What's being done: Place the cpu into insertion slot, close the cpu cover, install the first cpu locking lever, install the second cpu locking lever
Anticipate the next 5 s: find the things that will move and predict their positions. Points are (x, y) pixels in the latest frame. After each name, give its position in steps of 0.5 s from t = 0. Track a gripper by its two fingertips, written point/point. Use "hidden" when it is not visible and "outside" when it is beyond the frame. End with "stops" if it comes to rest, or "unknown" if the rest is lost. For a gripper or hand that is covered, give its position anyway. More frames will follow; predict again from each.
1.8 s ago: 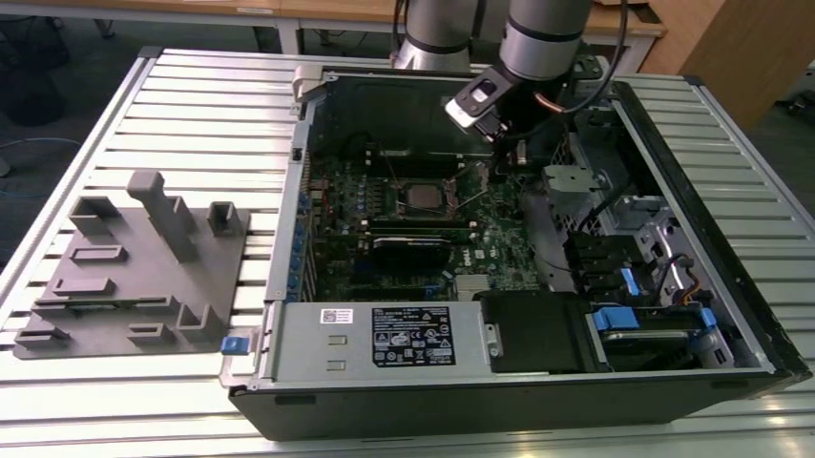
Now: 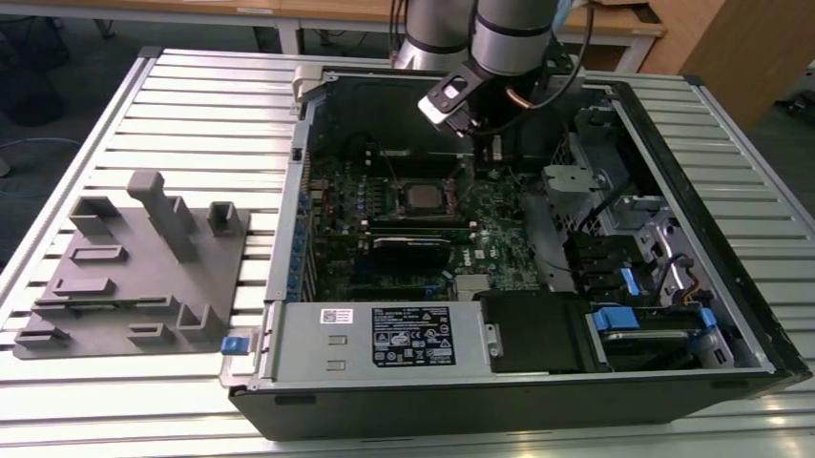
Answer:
gripper: (480, 186)/(479, 185) (473, 185)/(473, 184) (466, 184)/(466, 183) (459, 183)/(459, 182) (457, 182)/(457, 182) (457, 182)/(457, 182) (452, 183)/(452, 183) stops

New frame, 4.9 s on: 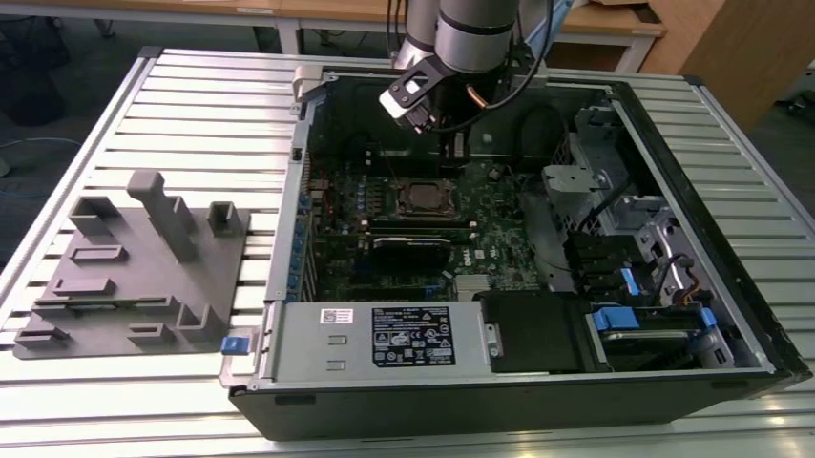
gripper: (446, 183)/(446, 183) (442, 184)/(442, 183) (435, 184)/(435, 183) (435, 184)/(435, 184) (434, 185)/(434, 185) (433, 187)/(433, 187) (430, 188)/(430, 188) (429, 190)/(429, 190) stops

